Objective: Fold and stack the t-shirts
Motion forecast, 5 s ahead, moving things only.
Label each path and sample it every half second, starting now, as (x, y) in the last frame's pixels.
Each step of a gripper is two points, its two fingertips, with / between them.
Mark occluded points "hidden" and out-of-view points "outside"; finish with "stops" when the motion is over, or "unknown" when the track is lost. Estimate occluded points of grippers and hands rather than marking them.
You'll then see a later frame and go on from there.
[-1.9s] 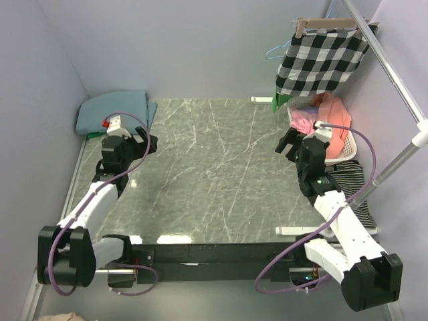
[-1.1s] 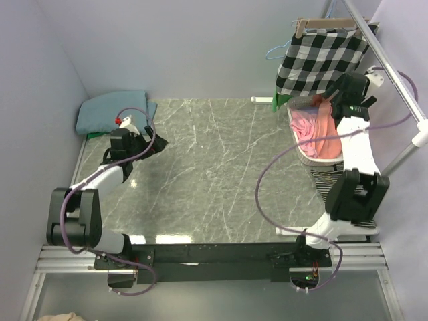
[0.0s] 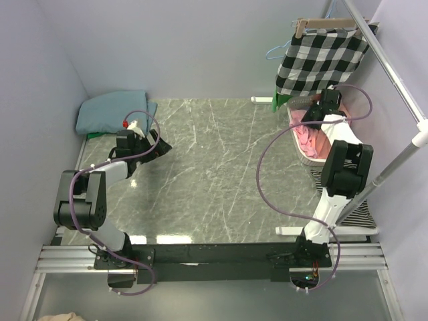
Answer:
pink t-shirt: (305, 132) (310, 114) (293, 126) (250, 153) (211, 167) (231, 169) (231, 169) (227, 171) (208, 164) (213, 173) (221, 180)
robot's left gripper: (155, 154)/(171, 147) (150, 154)/(166, 146) (141, 154)/(154, 143) (137, 151)/(151, 140) (140, 153)/(154, 143) (176, 166)/(191, 161) (203, 161)/(217, 159) (204, 160)/(204, 160) (172, 141)/(174, 141) (155, 142)/(166, 141) (164, 156)/(174, 154)
robot's right gripper: (303, 123)/(303, 123) (333, 90)/(333, 90) (326, 78)/(326, 78) (236, 126)/(236, 126) (218, 128)/(218, 128) (264, 152)/(264, 152) (251, 149)/(263, 150) (239, 150)/(253, 150) (232, 144)/(232, 144) (259, 160)/(259, 160) (248, 162)/(260, 162)

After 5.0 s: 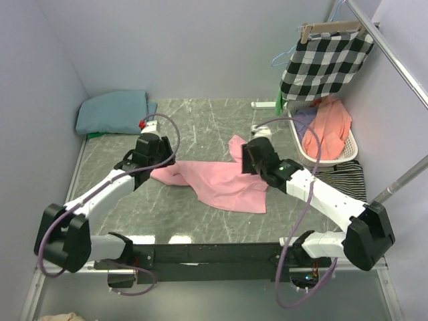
pink t-shirt: (221, 180) (221, 180) (221, 180) (221, 180) (221, 180) (216, 170) (199, 151) (177, 172) (223, 183) stops
robot's left gripper: (163, 157)/(174, 155) (138, 167)/(147, 160) (137, 167)/(144, 161) (134, 171)/(139, 166) (135, 170)/(139, 165) (138, 169)/(142, 165) (138, 169)/(143, 165) (138, 170)/(143, 165) (151, 165)/(158, 160) (183, 170)/(189, 167) (174, 182)/(182, 179)
robot's right gripper: (244, 163)/(257, 162) (195, 170)/(207, 162) (170, 178)/(179, 166) (158, 171)/(167, 158) (167, 163)/(169, 160) (179, 149)/(179, 149) (172, 85)/(172, 85) (209, 125)/(209, 125) (259, 145)/(259, 145) (256, 148)/(256, 148) (255, 148)/(255, 148)

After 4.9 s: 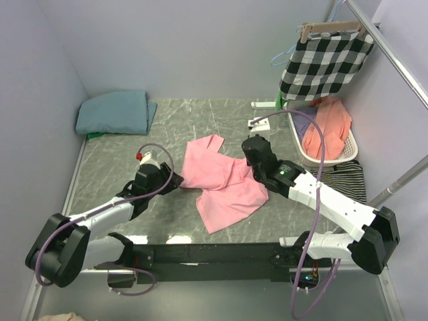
pink t-shirt: (223, 183) (223, 183) (222, 183) (224, 172) (221, 179) (208, 164) (205, 160) (205, 160) (205, 160) (205, 160) (187, 157)
robot's left gripper: (175, 182)/(183, 178) (179, 181)/(185, 178) (178, 160)/(178, 160) (144, 142)/(145, 142) (159, 154)/(159, 154) (131, 133)/(148, 121) (152, 151)/(170, 141) (148, 158)/(167, 149) (153, 152)/(155, 151) (150, 144)/(150, 144) (111, 143)/(127, 130)
robot's right gripper: (256, 148)/(256, 148) (255, 148)/(255, 148) (262, 145)/(262, 145) (295, 134)/(295, 134) (259, 121)/(259, 121) (245, 100)/(265, 99) (242, 137)/(263, 137) (239, 156)/(256, 155) (239, 158)/(253, 157) (242, 159)/(255, 158) (246, 169)/(256, 169)

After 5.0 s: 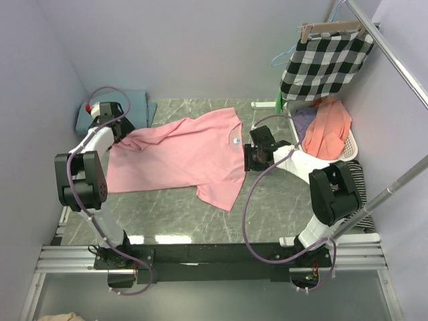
pink t-shirt: (185, 157) (185, 157) (185, 157) (203, 174) (207, 198) stops
robot's left gripper: (112, 145)/(128, 131) (140, 154)/(158, 143) (145, 171)/(163, 161) (174, 197)/(194, 189) (162, 206)/(184, 197) (155, 188)/(176, 179) (147, 179)/(166, 167) (157, 180)/(169, 173) (157, 169)/(160, 167) (141, 158)/(156, 150) (152, 184)/(168, 175)
robot's right gripper: (246, 169)/(256, 169) (224, 173)/(233, 171) (221, 175)/(229, 174) (231, 206)/(239, 206) (244, 184)/(260, 186) (250, 156)/(266, 161) (248, 155)/(263, 159) (252, 155)/(266, 159) (265, 154)/(279, 159) (254, 147)/(266, 152) (255, 147)/(266, 152)

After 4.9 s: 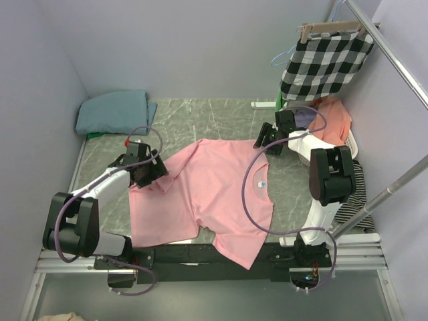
pink t-shirt: (207, 198) (207, 198) (207, 198) (205, 197) (203, 195) (202, 191) (206, 176) (208, 177) (208, 184) stops
robot's left gripper: (151, 182)/(168, 173) (155, 180)/(168, 173) (158, 179)/(162, 176) (158, 156)/(158, 156) (149, 148)/(149, 148) (142, 142)/(142, 142) (129, 127)/(129, 127) (134, 140)/(134, 140) (143, 154)/(144, 154) (140, 137)/(141, 137) (137, 130)/(137, 130)
robot's right gripper: (255, 147)/(266, 152) (256, 150)/(267, 155) (257, 150)/(268, 155) (259, 141)/(269, 146) (253, 141)/(260, 145) (252, 144)/(252, 144) (262, 112)/(262, 112) (250, 138)/(250, 138) (255, 153)/(255, 153) (258, 127)/(258, 127) (250, 128)/(250, 128)

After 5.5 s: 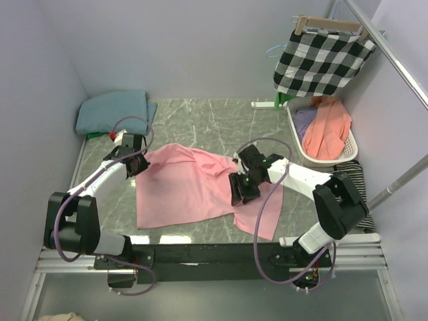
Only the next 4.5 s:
pink t-shirt: (205, 189) (205, 189) (205, 189) (205, 189) (206, 188) (209, 176) (208, 164) (208, 170) (208, 174) (208, 175)
black and white checkered cloth on hanger: (321, 63) (322, 64) (322, 64) (322, 64) (322, 64) (326, 63) stops
robot's left gripper: (142, 168)/(143, 167) (142, 168)/(143, 168) (143, 170)/(143, 169) (142, 170)/(143, 169) (142, 162)/(143, 162) (140, 123)/(141, 123) (138, 119)/(139, 118) (143, 140)/(143, 140) (140, 135)/(141, 135) (138, 144)/(140, 143)
robot's right gripper: (232, 203)/(243, 202) (249, 158)/(263, 161) (241, 168)/(250, 170) (241, 174)/(246, 175) (245, 158)/(245, 158) (254, 105)/(254, 105) (260, 91)/(260, 91) (256, 122)/(256, 122) (259, 123)/(259, 123) (265, 133)/(265, 133)

